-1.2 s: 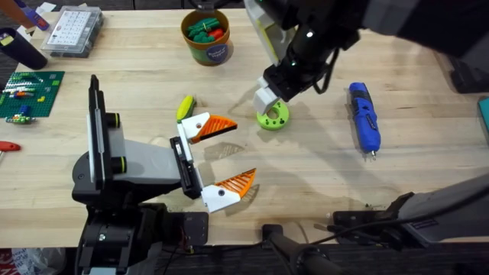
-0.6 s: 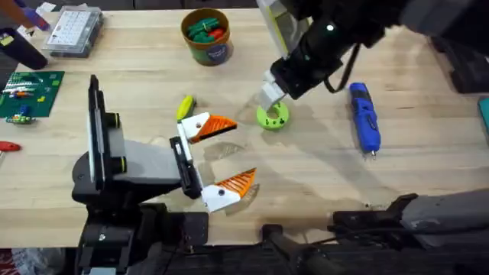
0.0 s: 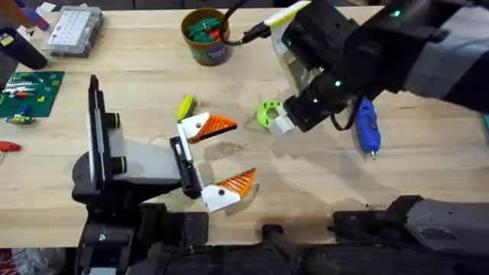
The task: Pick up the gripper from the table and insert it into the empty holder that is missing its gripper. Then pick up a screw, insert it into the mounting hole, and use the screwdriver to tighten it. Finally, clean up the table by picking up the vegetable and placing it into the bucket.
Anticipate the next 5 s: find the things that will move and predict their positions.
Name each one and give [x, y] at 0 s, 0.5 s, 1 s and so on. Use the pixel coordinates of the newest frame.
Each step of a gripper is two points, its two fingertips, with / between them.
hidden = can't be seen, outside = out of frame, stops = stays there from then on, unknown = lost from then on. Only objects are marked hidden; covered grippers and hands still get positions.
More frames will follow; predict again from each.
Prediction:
robot's right gripper: [280, 129]/[304, 113] [278, 128]/[302, 114] [273, 128]/[295, 115] [271, 127]/[293, 114] [274, 125]/[289, 116] [276, 124]/[288, 117] [278, 123]/[286, 118] [281, 121]/[282, 121] [282, 121]/[282, 121] [284, 114]/[284, 114] [291, 75]/[291, 75]

